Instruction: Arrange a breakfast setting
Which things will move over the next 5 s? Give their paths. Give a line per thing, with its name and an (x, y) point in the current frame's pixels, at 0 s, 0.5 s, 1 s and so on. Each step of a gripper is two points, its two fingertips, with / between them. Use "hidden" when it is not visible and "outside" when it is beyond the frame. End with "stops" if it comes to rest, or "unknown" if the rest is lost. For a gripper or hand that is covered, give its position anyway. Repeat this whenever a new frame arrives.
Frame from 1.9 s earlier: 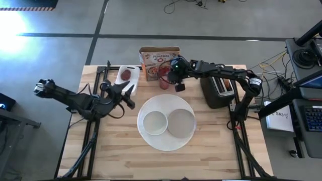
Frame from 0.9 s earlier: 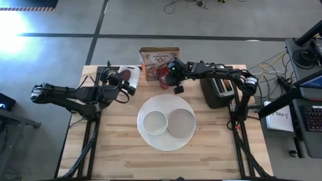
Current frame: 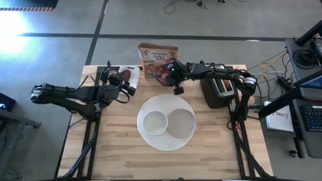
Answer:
pink translucent cup: (166, 76) (169, 79) (170, 90) (171, 97) (171, 99) stops
white rectangular tray: (127, 80) (127, 80) (127, 80) (127, 80) (127, 80) (127, 80) (127, 80) (127, 80) (126, 81) (122, 81) (119, 88)
dark red food piece: (126, 75) (126, 75) (126, 75) (126, 75) (126, 75) (126, 75) (126, 75) (126, 75) (125, 75) (121, 76) (117, 83)
robot's left gripper: (126, 71)/(130, 73) (126, 71)/(130, 73) (126, 71)/(130, 73) (129, 73)/(133, 76) (131, 78)/(134, 81) (128, 85)/(131, 89) (127, 88)/(129, 92) (128, 89)/(129, 92) (128, 90)/(129, 94) (128, 94)/(128, 94) (127, 99)/(127, 99)
robot's right gripper: (168, 81)/(168, 81) (169, 86)/(169, 86) (171, 97)/(171, 97) (171, 103)/(171, 103) (171, 104)/(170, 102) (171, 104)/(170, 100) (169, 95)/(168, 90) (172, 87)/(171, 82) (174, 86)/(173, 81) stops

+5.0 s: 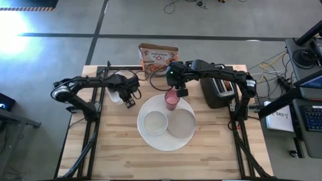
white rectangular tray: (119, 88) (120, 105) (122, 128) (130, 148) (136, 154) (143, 158) (153, 158) (161, 159) (163, 160) stops
dark red food piece: (117, 83) (117, 100) (118, 122) (125, 141) (135, 147) (145, 149) (158, 148) (167, 150) (169, 151) stops
robot's left gripper: (127, 99)/(127, 99) (130, 117)/(130, 117) (133, 140)/(133, 140) (136, 169)/(136, 169) outside (133, 175)/(133, 175) (139, 168)/(139, 168) (149, 172)/(149, 172) (149, 170)/(149, 170) (150, 172)/(148, 173) (136, 166)/(135, 167)
robot's right gripper: (175, 85)/(174, 80) (175, 84)/(175, 80) (176, 85)/(176, 81) (182, 90)/(182, 86) (181, 91)/(181, 87) (181, 91)/(181, 87) (175, 89)/(175, 84) (167, 85)/(168, 81) stops

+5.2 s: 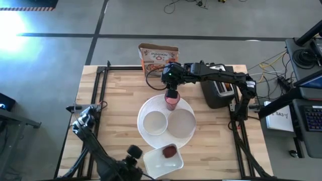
white rectangular tray: (163, 161) (163, 161) (163, 161) (163, 161) (163, 161) (163, 161) (163, 161) (163, 161) (163, 161) (165, 162) (175, 162)
dark red food piece: (170, 152) (170, 152) (170, 152) (170, 152) (170, 152) (170, 152) (170, 152) (170, 152) (170, 152) (170, 152) (178, 152)
robot's left gripper: (134, 162)/(133, 163) (121, 137)/(121, 139) (127, 120)/(128, 122) (127, 117)/(128, 118) (123, 114)/(124, 115) stops
robot's right gripper: (165, 84)/(166, 80) (165, 84)/(165, 80) (163, 83)/(165, 80) (163, 90)/(166, 88) (178, 103)/(182, 102) (185, 125)/(188, 124) (178, 143)/(182, 141) (178, 150)/(182, 148) (178, 152)/(181, 150) (179, 152)/(181, 151) (183, 154)/(183, 154)

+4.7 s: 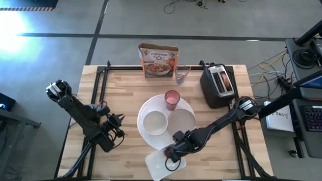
white rectangular tray: (166, 162) (182, 161) (198, 160) (211, 160) (220, 161) (227, 161) stops
dark red food piece: (171, 152) (183, 152) (196, 152) (207, 152) (215, 153) (221, 155) stops
robot's right gripper: (180, 152)/(180, 152) (191, 151)/(191, 151) (208, 142)/(208, 142) (212, 141)/(212, 141) (221, 142)/(221, 142) (227, 145)/(227, 145) (229, 146)/(229, 146) (227, 144)/(227, 144) (227, 144)/(227, 144) (226, 145)/(226, 144) (226, 146)/(226, 143)

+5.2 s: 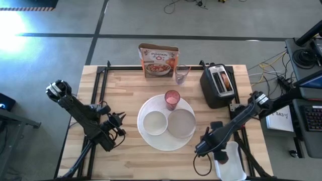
robot's left gripper: (125, 113)/(126, 114) (129, 108)/(129, 109) (130, 91)/(131, 92) (125, 84)/(126, 85) (125, 84)/(126, 85) (121, 81)/(122, 81) (119, 79)/(120, 79) (120, 79)/(121, 79) (129, 85)/(130, 86) (141, 88)/(141, 89) (140, 83)/(141, 84)
robot's right gripper: (220, 144)/(220, 141) (202, 121)/(202, 118) (197, 95)/(199, 90) (188, 87)/(190, 83) (188, 87)/(190, 83) (186, 99)/(186, 95) (191, 118)/(190, 115) (195, 118)/(194, 115) stops

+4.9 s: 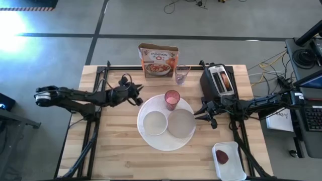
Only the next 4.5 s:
Pumpkin O's cereal box: (158, 60) (158, 60) (158, 60) (158, 60) (158, 60) (158, 59) (154, 61) (143, 64) (137, 67) (135, 70)
robot's left gripper: (142, 85)/(143, 86) (135, 73)/(140, 78) (138, 61)/(143, 67) (139, 55)/(144, 61) (145, 56)/(149, 62) (147, 60)/(148, 63) (145, 64)/(145, 64) (134, 71)/(134, 71) (127, 77)/(127, 78) (127, 79)/(127, 79)

